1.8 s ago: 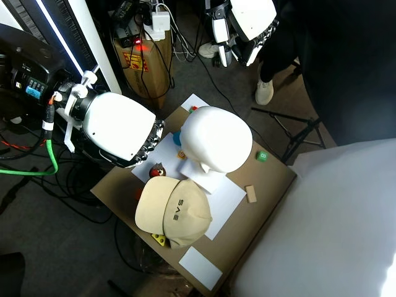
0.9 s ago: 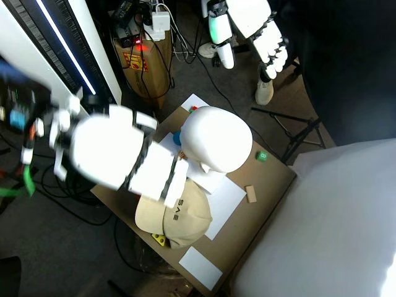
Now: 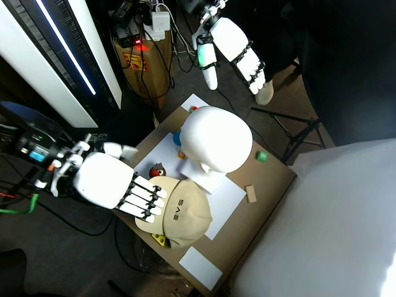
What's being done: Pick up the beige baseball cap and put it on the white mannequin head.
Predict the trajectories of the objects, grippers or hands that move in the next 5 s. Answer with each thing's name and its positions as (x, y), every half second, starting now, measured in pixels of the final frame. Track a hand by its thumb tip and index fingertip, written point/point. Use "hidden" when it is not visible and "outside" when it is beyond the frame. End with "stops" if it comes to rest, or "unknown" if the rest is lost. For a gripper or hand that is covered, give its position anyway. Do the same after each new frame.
beige baseball cap: (174, 210) (174, 210) (174, 210) (175, 211) (175, 211) (175, 212) (175, 212) (178, 213) (189, 216) (217, 214) (250, 197)
left robot hand: (136, 153)/(166, 194) (141, 184)/(166, 200) (147, 192)/(171, 196) (156, 195)/(182, 199) (160, 197)/(188, 200) (161, 198)/(183, 199) (163, 200)/(176, 197) (169, 203)/(183, 198) (183, 206)/(202, 200) (207, 199)/(230, 189) (235, 174)/(258, 161)
right robot hand: (213, 88)/(255, 93) (210, 92)/(255, 100) (210, 92)/(253, 98) (208, 95)/(250, 102) (207, 96)/(249, 104) (206, 96)/(247, 104) (205, 96)/(246, 104) (205, 95)/(246, 103) (205, 94)/(245, 102) stops

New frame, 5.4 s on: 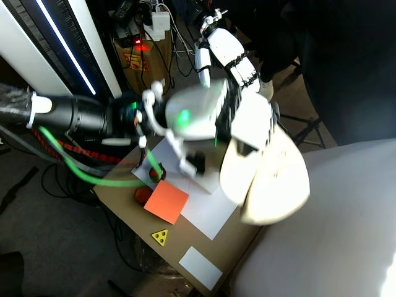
beige baseball cap: (265, 173) (248, 142) (226, 137) (213, 136) (207, 134) (206, 134) (205, 134) (200, 134) stops
left robot hand: (249, 145)/(270, 133) (229, 117)/(244, 103) (201, 112)/(216, 100) (184, 112)/(199, 102) (175, 111)/(189, 101) (174, 112)/(188, 101) (173, 113)/(188, 102) (167, 115)/(182, 105) (162, 118)/(183, 114) (155, 117)/(187, 111) (149, 104)/(189, 129)
right robot hand: (207, 90)/(247, 101) (209, 88)/(250, 102) (208, 90)/(247, 104) (209, 90)/(246, 105) (210, 90)/(247, 104) (209, 90)/(247, 104) (209, 90)/(246, 104) (209, 90)/(246, 104) (209, 90)/(245, 103) (213, 89)/(250, 101) (230, 83)/(267, 92)

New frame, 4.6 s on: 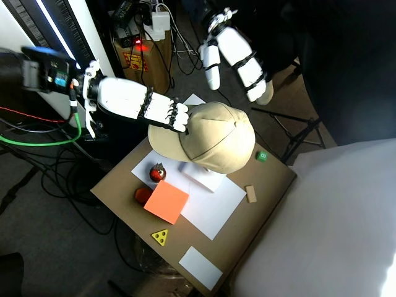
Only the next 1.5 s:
left robot hand: (153, 116)/(187, 110) (147, 101)/(190, 134) (152, 107)/(182, 126) (157, 114)/(174, 119)
right robot hand: (215, 89)/(252, 101) (233, 82)/(271, 90) (225, 70)/(255, 72) (217, 59)/(239, 55)

